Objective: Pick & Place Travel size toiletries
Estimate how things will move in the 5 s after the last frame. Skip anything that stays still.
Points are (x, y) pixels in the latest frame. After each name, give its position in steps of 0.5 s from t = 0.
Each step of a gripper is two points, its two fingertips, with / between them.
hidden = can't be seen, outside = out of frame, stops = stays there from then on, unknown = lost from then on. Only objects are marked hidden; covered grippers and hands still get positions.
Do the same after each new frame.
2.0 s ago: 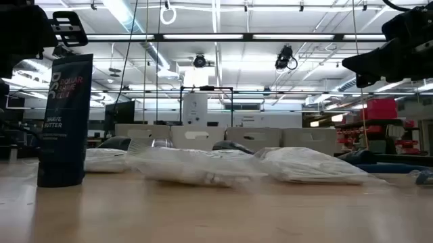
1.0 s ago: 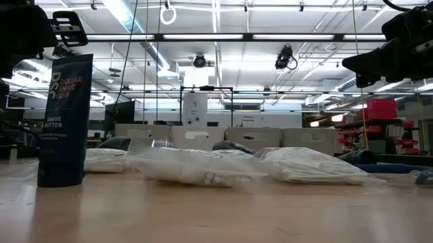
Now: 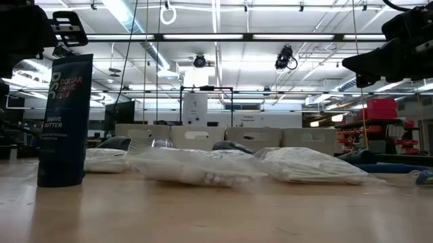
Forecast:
robot's left gripper: (39, 13)/(36, 12) (46, 14)/(43, 14) outside outside outside outside outside outside outside (158, 27)/(157, 27) (157, 47)/(156, 46)

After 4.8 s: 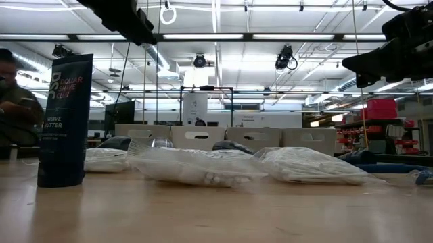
robot's left gripper: (156, 44)/(155, 43) (154, 56)/(152, 55) (140, 81)/(139, 80) (135, 88)/(134, 87) (137, 97)/(134, 97) (139, 98)/(125, 93) (131, 114)/(103, 112) (136, 120)/(110, 119) (136, 120)/(110, 119) (120, 142)/(91, 143) (128, 140)/(97, 142)

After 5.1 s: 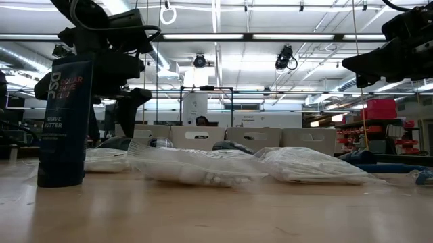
dark gray toiletry tube: (114, 145) (114, 145) (114, 145) (114, 145) (114, 144) (116, 136) (127, 107) (156, 77) (169, 62) (162, 71) (156, 81)
robot's left gripper: (130, 139)/(97, 141) (130, 152)/(94, 154) (127, 157)/(91, 158) (124, 157)/(96, 158) (123, 157)/(96, 158) (127, 140)/(102, 140) (133, 119)/(111, 118) (168, 78)/(155, 77) (176, 67)/(167, 66) (170, 78)/(167, 78) (157, 86)/(159, 87)

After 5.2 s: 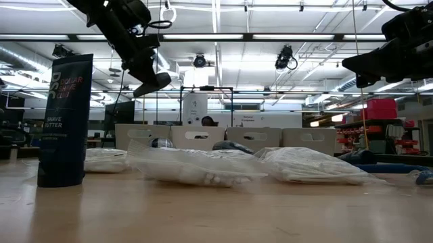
dark gray toiletry tube: (153, 84) (150, 91) (149, 112) (147, 126) (145, 134) hidden hidden hidden hidden hidden hidden
robot's left gripper: (153, 87)/(157, 87) (149, 93)/(158, 91) (146, 117)/(156, 116) (144, 131)/(154, 131) (143, 135)/(154, 135) (143, 135)/(155, 135) (148, 113)/(159, 111) (159, 108)/(168, 103) (166, 104)/(173, 99) (172, 99)/(174, 92) (179, 91)/(165, 89)

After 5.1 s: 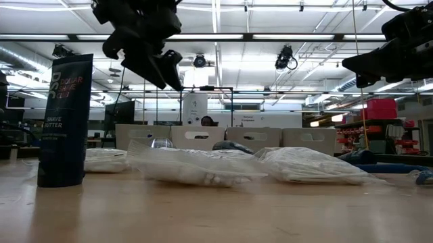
robot's left gripper: (180, 90)/(164, 88) (184, 70)/(164, 68) (186, 62)/(163, 59) (186, 67)/(156, 64) (190, 82)/(156, 79) (180, 111)/(144, 111) (177, 129)/(142, 132) (175, 133)/(138, 138) (181, 141)/(145, 146) (176, 157)/(139, 159) (173, 156)/(140, 157)

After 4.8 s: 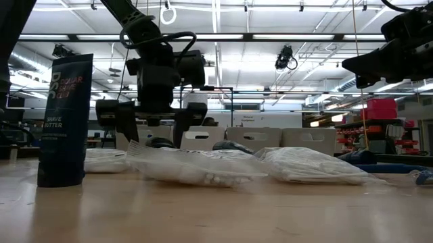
gray tube with glossy cap: (164, 146) (164, 146) (171, 118) (178, 89) (189, 95) (184, 102) (172, 108) (158, 113) (151, 120) hidden hidden
robot's left gripper: (176, 157)/(139, 158) (172, 156)/(142, 157) (177, 126)/(149, 126) (183, 89)/(161, 88) (187, 99)/(178, 98) (180, 105)/(179, 105) (165, 107)/(170, 110) (153, 111)/(159, 114) (144, 119)/(151, 122) (143, 118)/(152, 123) (154, 113)/(160, 117)

